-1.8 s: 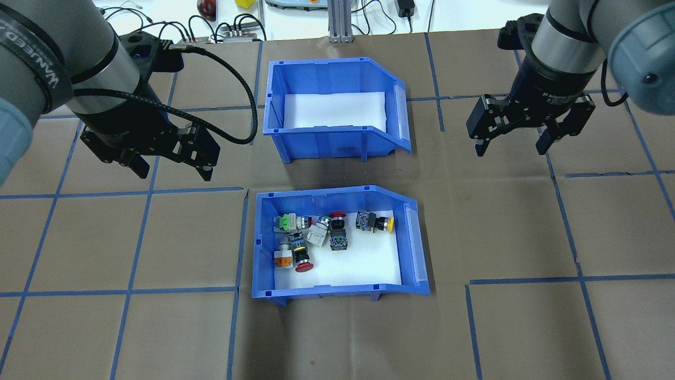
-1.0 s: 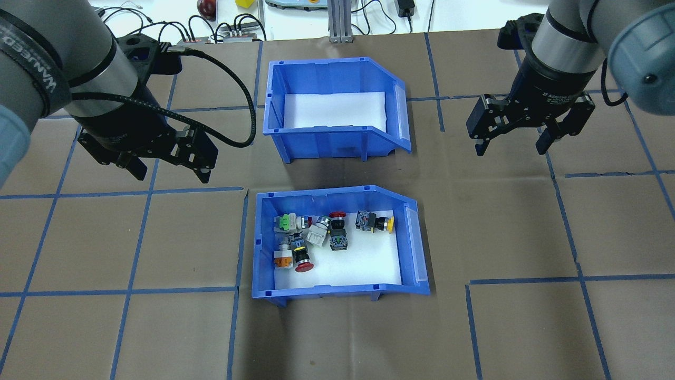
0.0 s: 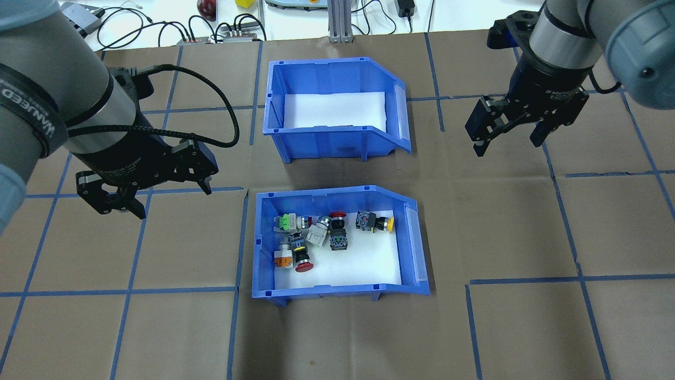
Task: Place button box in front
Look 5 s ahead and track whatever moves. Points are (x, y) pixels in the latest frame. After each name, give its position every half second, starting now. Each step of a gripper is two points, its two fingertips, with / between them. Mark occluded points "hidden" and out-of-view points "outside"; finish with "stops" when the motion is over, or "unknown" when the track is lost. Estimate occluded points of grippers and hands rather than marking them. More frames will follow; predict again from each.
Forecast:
blue bin with black blocks: (335, 110) (335, 110) (335, 110) (335, 110) (335, 110) (335, 110) (335, 110) (335, 110) (351, 93) (368, 84) (452, 89)
robot's left gripper: (144, 211)/(205, 190) (146, 233)/(200, 198) (178, 284)/(213, 231) (219, 328)/(235, 269) (267, 328)/(274, 272) (300, 316)/(303, 263) (315, 316)/(319, 266) (319, 316)/(321, 277) (322, 309)/(322, 289) (329, 300)/(329, 300) (325, 291)/(325, 291)
robot's right gripper: (479, 152)/(532, 143) (467, 132)/(509, 113) (426, 111)/(455, 81) (380, 110)/(396, 77) (344, 132)/(349, 97) (322, 143)/(324, 108) (315, 146)/(316, 134) (319, 135)/(319, 132) (330, 121)/(331, 118) (380, 105)/(380, 102) (454, 112)/(454, 109)

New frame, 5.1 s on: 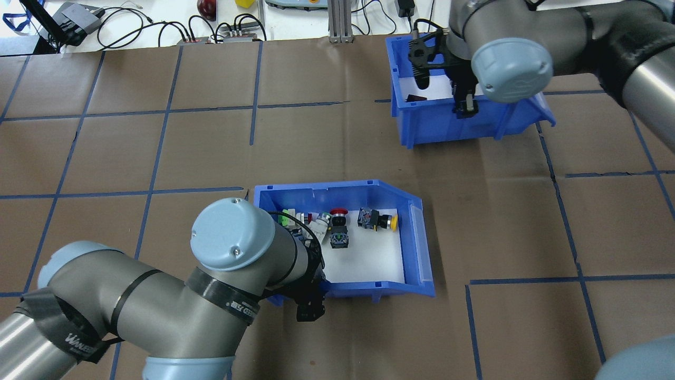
blue bin with push buttons: (342, 241) (337, 191) (342, 134) (346, 105) (346, 112) stops
blue bin with black blocks: (468, 90) (508, 97) (542, 113) (561, 126) (558, 138) (553, 151) (543, 172) (512, 183) (480, 203) (458, 211) (427, 214)
robot's left gripper: (322, 283)/(322, 283) (302, 204)/(302, 204) (322, 142)/(322, 139) (334, 141)/(334, 131) (332, 150)/(332, 119) (325, 152)/(328, 117) (264, 167)/(292, 128) (202, 188)/(257, 159) (133, 190)/(199, 179) (125, 170)/(185, 177) (126, 167)/(185, 174)
robot's right gripper: (468, 113)/(467, 110) (524, 122)/(523, 119) (559, 141)/(558, 138) (564, 156)/(563, 152) (562, 167)/(561, 163) (559, 185)/(558, 182) (552, 208)/(551, 203) (511, 222)/(510, 218) (474, 245)/(474, 239) (434, 258)/(434, 252) (387, 263)/(387, 257)

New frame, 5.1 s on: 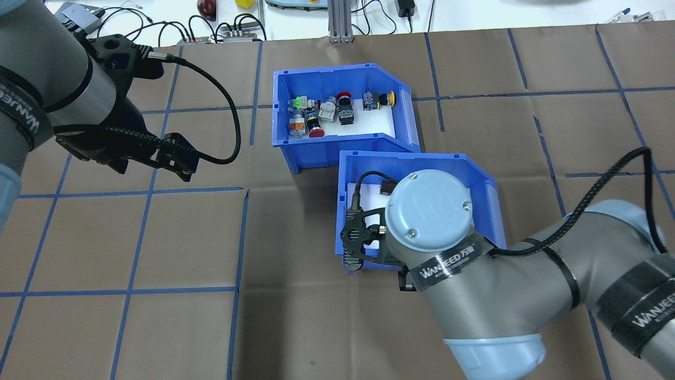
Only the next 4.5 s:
blue bin with black blocks: (420, 214) (392, 222) (391, 226) stops
robot's right gripper: (380, 266)/(380, 260) (375, 271)/(375, 266) (376, 276)/(375, 262) (371, 294)/(371, 246) (373, 286)/(374, 236) (412, 237)/(422, 188) (463, 189)/(492, 148) (483, 151)/(533, 132) (479, 132)/(535, 128) (479, 133)/(535, 130)

